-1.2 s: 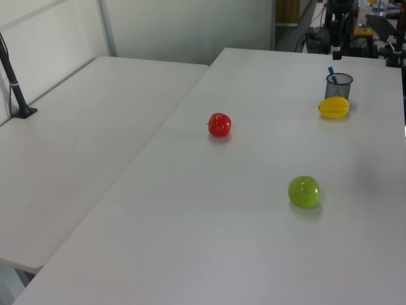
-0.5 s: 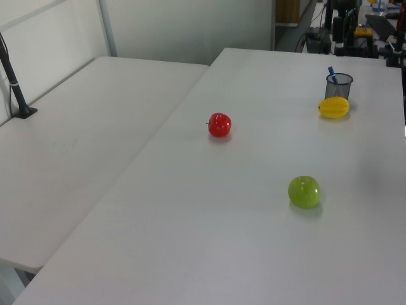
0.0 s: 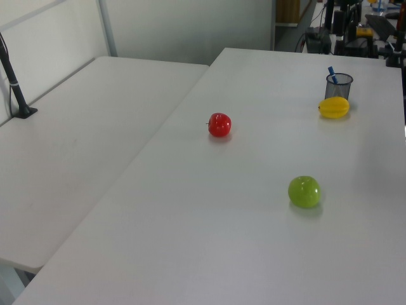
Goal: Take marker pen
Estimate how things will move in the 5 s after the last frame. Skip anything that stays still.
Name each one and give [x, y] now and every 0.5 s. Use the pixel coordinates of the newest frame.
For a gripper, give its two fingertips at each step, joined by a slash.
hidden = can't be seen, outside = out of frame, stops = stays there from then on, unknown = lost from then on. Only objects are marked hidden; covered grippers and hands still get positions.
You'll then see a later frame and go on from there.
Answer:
blue and white marker pen: [337, 85] [337, 85] [337, 85] [337, 85] [337, 85] [337, 85] [337, 85] [337, 85] [336, 84] [333, 75] [331, 53]
gripper: [351, 39]/[339, 48] [348, 33]/[336, 41] [342, 31]/[327, 38] [341, 42]/[328, 51] [340, 49]/[329, 57] [337, 56]/[326, 64] [335, 63]/[327, 69] [333, 67]/[327, 71] [330, 69]/[328, 71] [325, 57]/[323, 59] [326, 30]/[323, 31]

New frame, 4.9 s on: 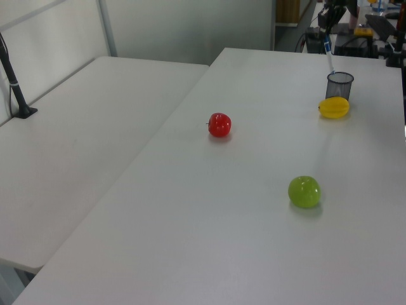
blue and white marker pen: [330, 57] [335, 46] [336, 65] [334, 90] [333, 117] [332, 137] [327, 149] [326, 153] stops
gripper: [325, 36]/[322, 37] [329, 25]/[326, 26] [323, 48]/[321, 49] [318, 73]/[316, 75] [314, 104]/[312, 106] [312, 125]/[312, 127] [309, 137]/[308, 140] [304, 132]/[299, 145] [301, 98]/[293, 112] [318, 61]/[307, 72] [327, 52]/[315, 63]

